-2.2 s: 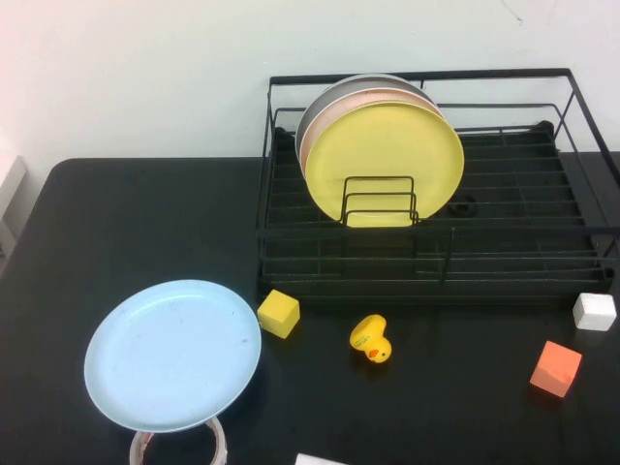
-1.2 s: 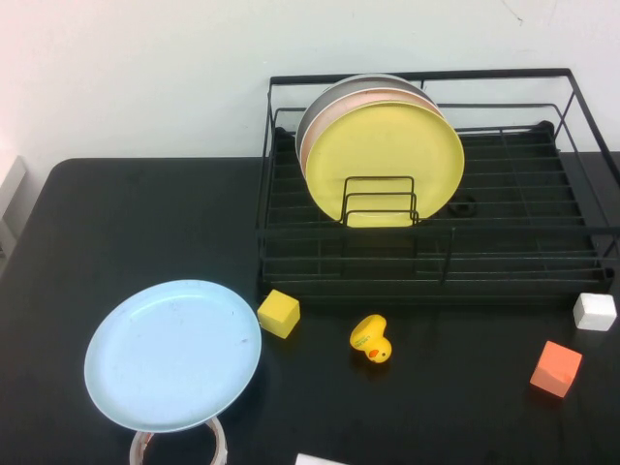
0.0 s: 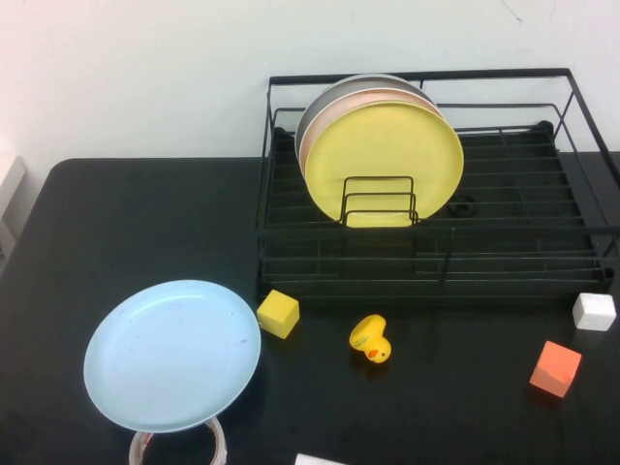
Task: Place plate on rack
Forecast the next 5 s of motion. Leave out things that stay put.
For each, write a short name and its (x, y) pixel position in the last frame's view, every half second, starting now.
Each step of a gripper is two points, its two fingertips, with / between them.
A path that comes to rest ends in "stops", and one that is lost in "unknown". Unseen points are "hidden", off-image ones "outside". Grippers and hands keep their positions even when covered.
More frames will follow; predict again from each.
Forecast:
light blue plate: (172, 356) (172, 356) (172, 356) (172, 356) (186, 353) (199, 320) (195, 285) (271, 341) (327, 353) (346, 354) (348, 358)
yellow cube: (278, 314) (278, 314) (278, 314) (278, 314) (286, 314) (294, 310) (295, 309) hidden hidden hidden hidden
robot's left gripper: outside outside (31, 384)/(84, 369) (63, 395)/(107, 373) (102, 384)/(136, 362) (117, 335)/(119, 334) (78, 256)/(79, 255) (118, 286)/(119, 286) (186, 302)/(186, 302) (187, 291)/(188, 291) (188, 291)/(189, 291)
robot's right gripper: outside outside outside outside outside outside outside outside (601, 369)/(618, 344) (576, 297)/(576, 259) (487, 323)/(488, 286)

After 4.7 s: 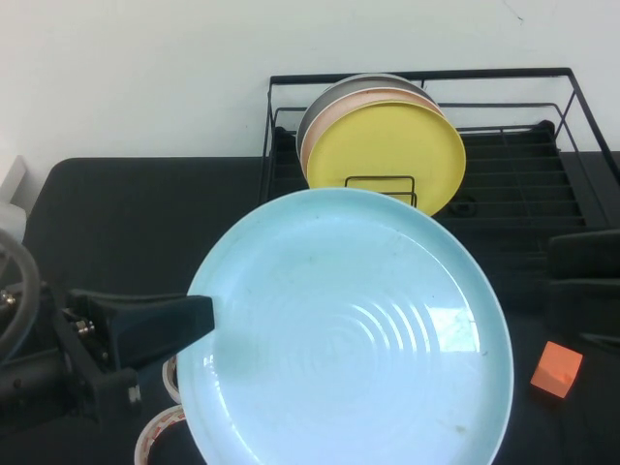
light blue plate: (346, 356) (349, 359) (349, 342) (358, 330) (403, 276) (379, 164) (396, 77) (382, 122) (382, 134) (381, 148) (377, 164)
robot's left gripper: (187, 290)/(188, 290) (190, 291)/(190, 292) (190, 290)/(191, 290) (186, 278)/(219, 289) (128, 318)/(160, 335) (27, 426)/(28, 426) outside outside outside outside outside
robot's right gripper: (546, 297)/(545, 258) (456, 330)/(456, 292) (419, 312)/(421, 301) (420, 280)/(423, 272) (460, 214)/(465, 201) (406, 111)/(409, 98) (421, 29)/(424, 18) (405, 77)/(407, 67) (405, 82)/(406, 72) (404, 79)/(418, 49) outside

